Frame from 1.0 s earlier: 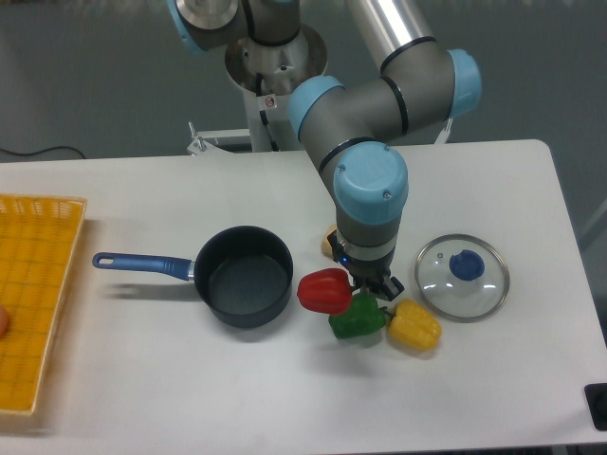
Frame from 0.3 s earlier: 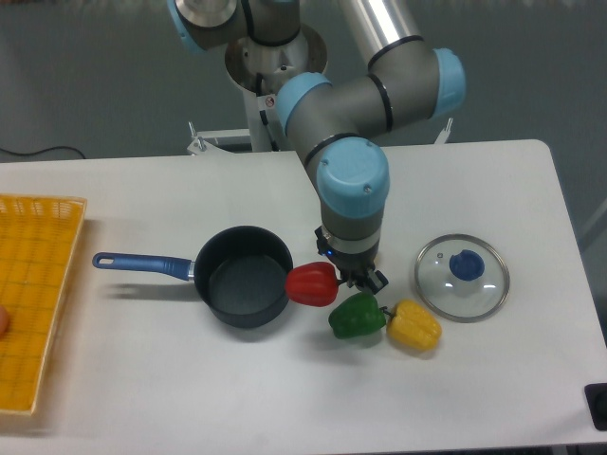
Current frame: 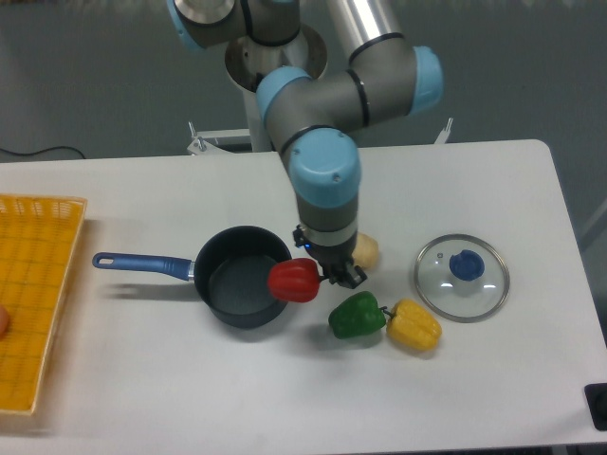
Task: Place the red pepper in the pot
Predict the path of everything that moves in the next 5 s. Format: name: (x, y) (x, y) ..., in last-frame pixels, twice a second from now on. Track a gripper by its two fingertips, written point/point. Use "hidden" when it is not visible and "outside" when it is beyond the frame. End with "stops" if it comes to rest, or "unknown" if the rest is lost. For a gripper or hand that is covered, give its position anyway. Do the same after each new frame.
red bell pepper: (294, 280) (268, 270) (257, 266) (253, 263) (247, 264) (245, 270) (245, 274) (246, 277) (246, 279) (253, 285) (250, 286)
gripper: (333, 274)/(333, 274) (297, 268)/(297, 268) (299, 254)/(299, 254) (289, 251)/(289, 251) (283, 250)/(283, 250) (278, 253)/(278, 253) (277, 259)/(277, 259) (278, 261)/(277, 260) (279, 264)/(276, 260) (283, 268)/(275, 257) (283, 269)/(275, 258)

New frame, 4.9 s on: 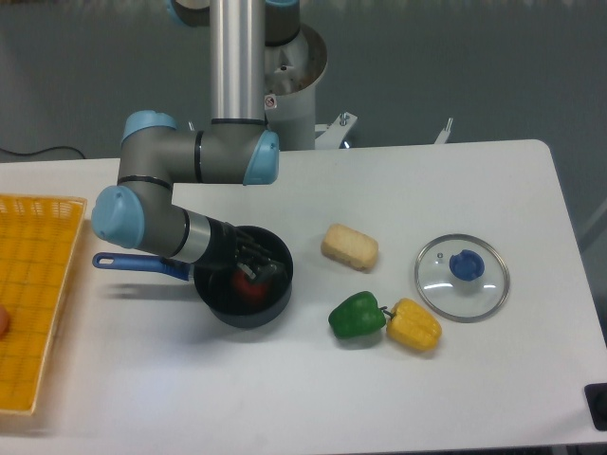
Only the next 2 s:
gripper: (283, 269)/(275, 257) (281, 281)/(256, 252) (298, 278)/(266, 248) (352, 286)/(313, 254) (387, 296)/(351, 257)

